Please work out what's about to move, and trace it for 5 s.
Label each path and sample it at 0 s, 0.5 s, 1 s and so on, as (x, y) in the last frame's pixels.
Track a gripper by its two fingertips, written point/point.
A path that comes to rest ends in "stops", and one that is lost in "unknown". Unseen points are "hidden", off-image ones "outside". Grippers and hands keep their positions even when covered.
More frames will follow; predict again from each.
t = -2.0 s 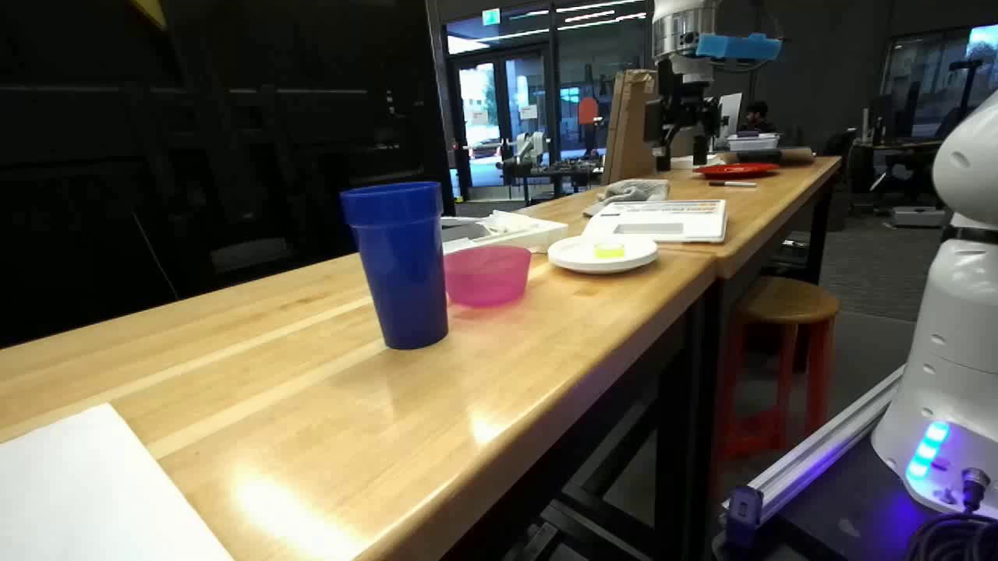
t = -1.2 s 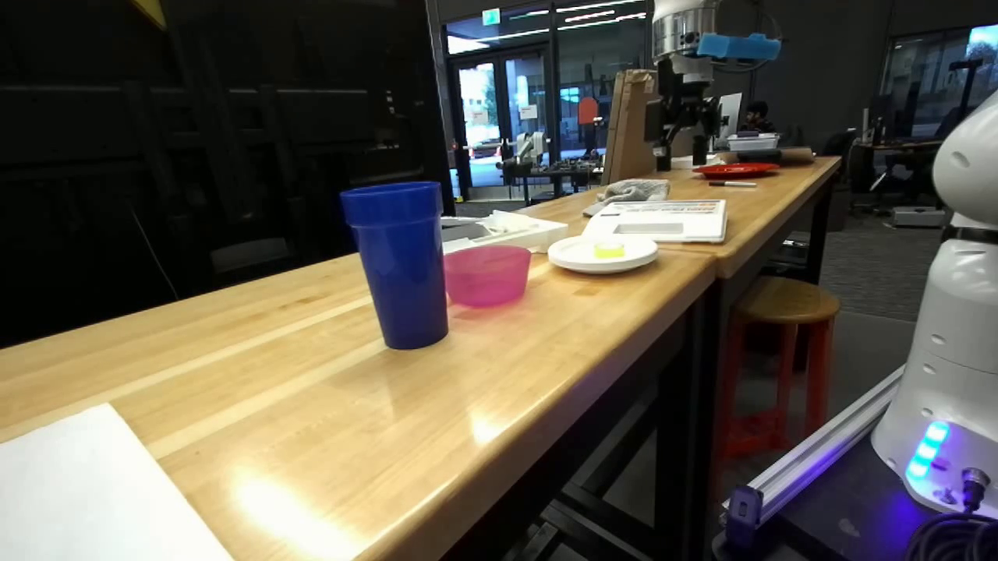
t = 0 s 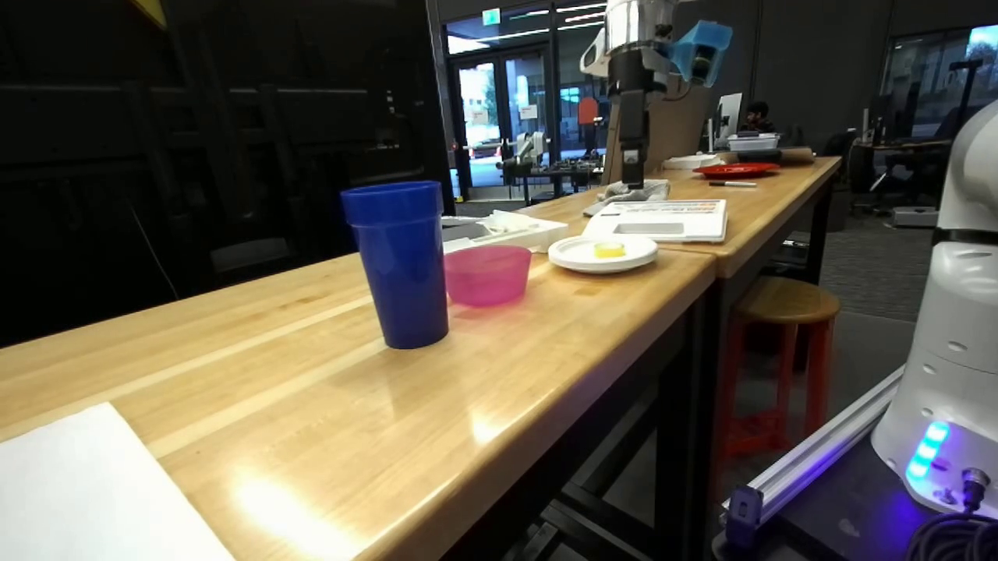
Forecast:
gripper: (635, 192)/(631, 187) (628, 197)/(630, 192) (620, 203)/(627, 199) (612, 228)/(620, 225) (612, 234)/(617, 231) (613, 238)/(619, 235) (614, 242)/(620, 239) stops

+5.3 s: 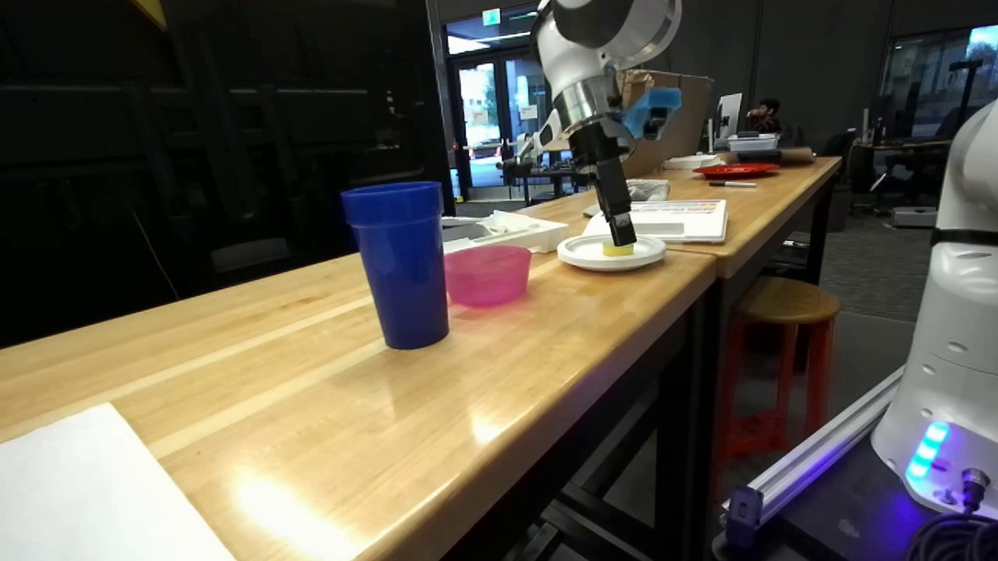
yellow tape roll: (618, 246) (621, 248) (625, 251) (629, 250) (629, 239) (628, 225) (620, 199) (623, 183) (635, 176) (646, 178) (657, 178)
gripper: (623, 247)/(629, 246) (628, 247)/(633, 246) (631, 252)/(634, 251) (636, 251)/(636, 251) (639, 245)/(639, 245) (634, 226)/(635, 225) (626, 198)/(627, 197) (630, 184)/(631, 182) (639, 177)/(640, 176) (651, 179)/(650, 180) (660, 179)/(659, 181)

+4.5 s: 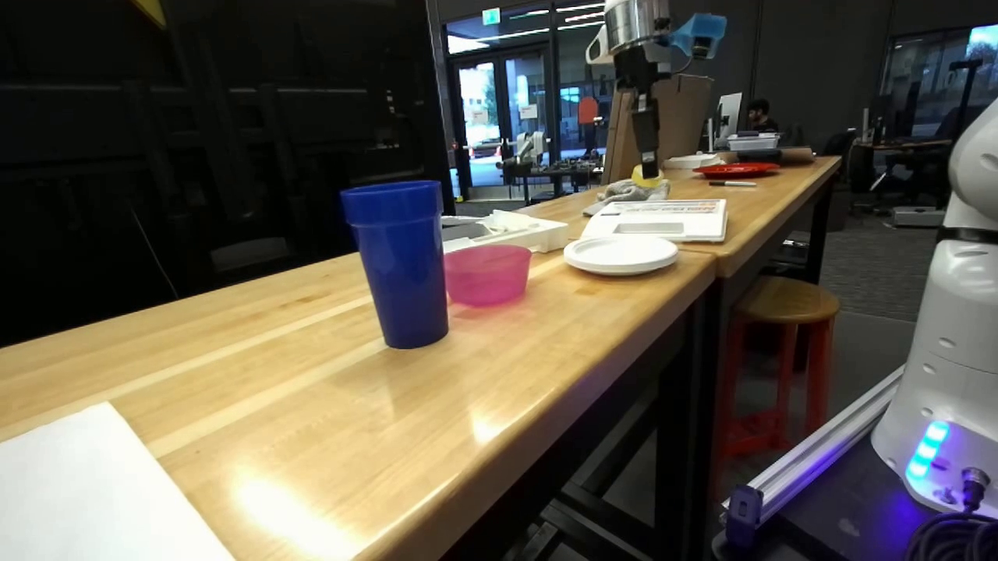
yellow tape roll: (647, 178) (658, 178) (661, 178) (649, 186) (622, 203) (620, 216) (619, 230) (618, 238) stops
gripper: (651, 179)/(651, 180) (661, 179)/(660, 181) (667, 185)/(665, 187) (655, 193)/(654, 196) (623, 206)/(622, 206) (613, 211)/(614, 210) (625, 213)/(627, 211) (638, 197)/(641, 193) (645, 206)/(647, 204) (648, 203)/(654, 199) (643, 195)/(659, 189)

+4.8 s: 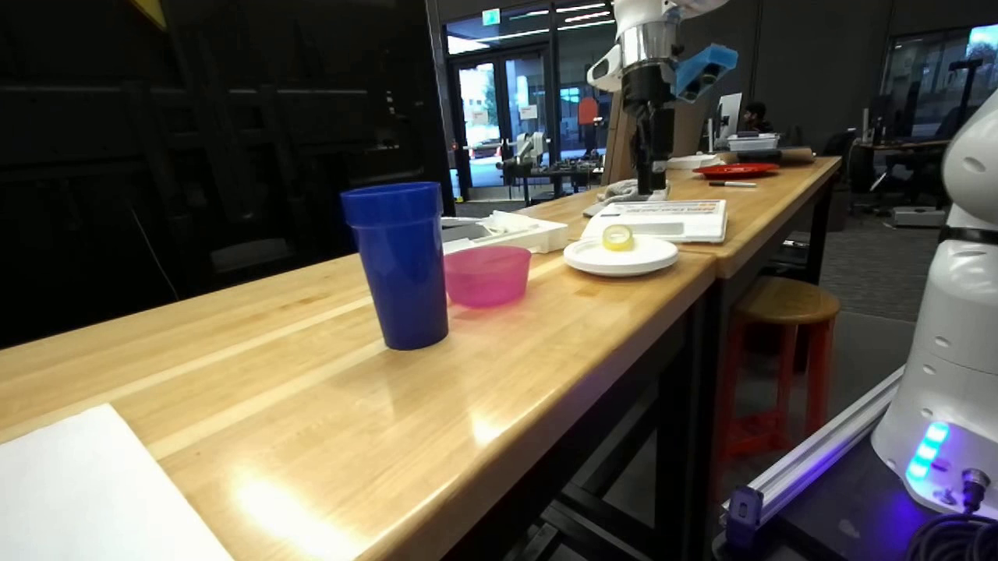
gripper: (646, 196)/(658, 192) (639, 198)/(656, 190) (622, 217)/(638, 209) (612, 229)/(628, 223) (609, 219)/(625, 214) (609, 214)/(625, 209) (613, 226)/(629, 221) (619, 236)/(626, 235) (623, 237)/(624, 237) (620, 241)/(630, 239) (616, 241)/(636, 236)

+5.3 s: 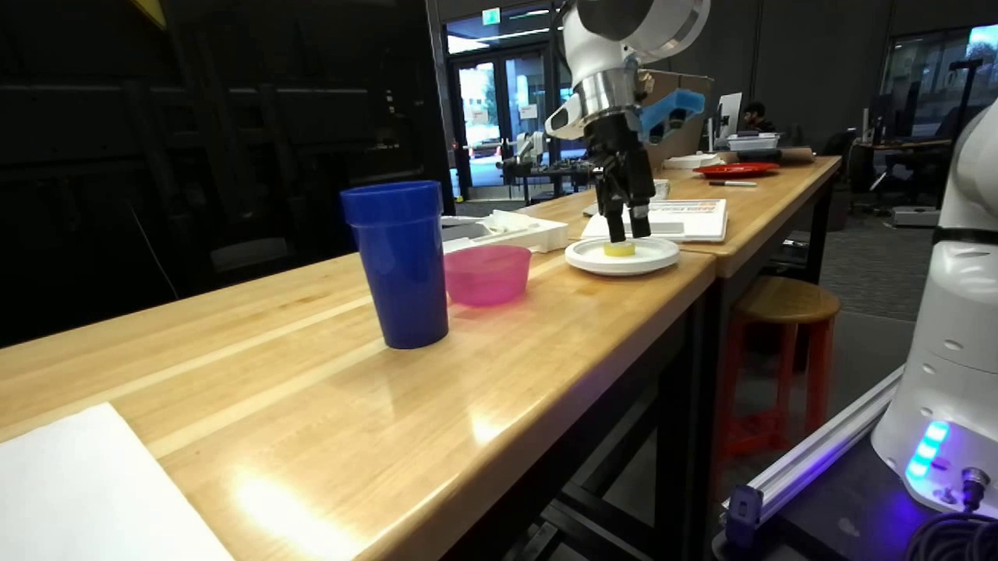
gripper: (620, 244)/(642, 239) (635, 224)/(664, 223) (633, 216)/(661, 220) (626, 220)/(650, 224) (630, 225)/(651, 229) (626, 238)/(646, 242) (625, 247)/(644, 251) (621, 244)/(640, 248) stops

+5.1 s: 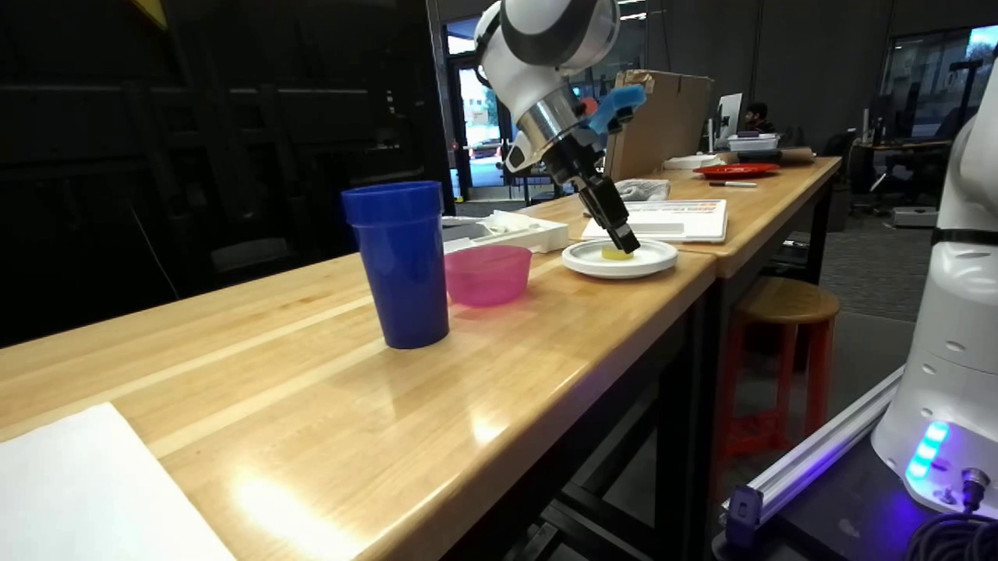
gripper: (627, 249)/(634, 251) (630, 251)/(631, 251) (628, 251)/(631, 250) (630, 249)/(631, 249) (632, 246)/(632, 246) (629, 240)/(631, 239) (631, 230)/(631, 226) (635, 230)/(637, 227) stops

